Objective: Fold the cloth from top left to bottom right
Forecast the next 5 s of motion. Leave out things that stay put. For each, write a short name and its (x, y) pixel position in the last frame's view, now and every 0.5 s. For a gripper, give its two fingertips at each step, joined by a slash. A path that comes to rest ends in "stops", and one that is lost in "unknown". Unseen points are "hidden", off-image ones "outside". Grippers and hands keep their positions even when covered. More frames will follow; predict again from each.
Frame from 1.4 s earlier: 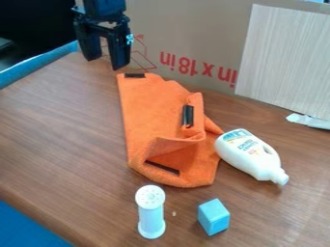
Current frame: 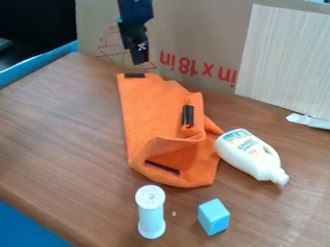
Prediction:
orange cloth: (165, 131) (165, 131) (165, 131) (164, 130) (163, 127) (162, 124) (160, 121) (158, 117) (158, 118) (159, 126) (160, 134)
black robot gripper: (132, 52)/(141, 63) (133, 57)/(141, 68) (133, 63)/(140, 74) (134, 68)/(140, 78) (135, 73)/(139, 80) (134, 72)/(136, 77) (130, 66)/(133, 70) (127, 60)/(129, 64) (126, 67)/(129, 70) (130, 91)/(133, 95) (134, 116)/(136, 120)

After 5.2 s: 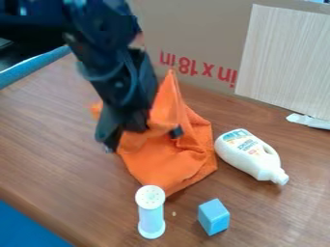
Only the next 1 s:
orange cloth: (161, 137) (163, 142) (164, 147)
black robot gripper: (136, 125)/(138, 130) (147, 139)/(143, 154) (151, 138)/(138, 170)

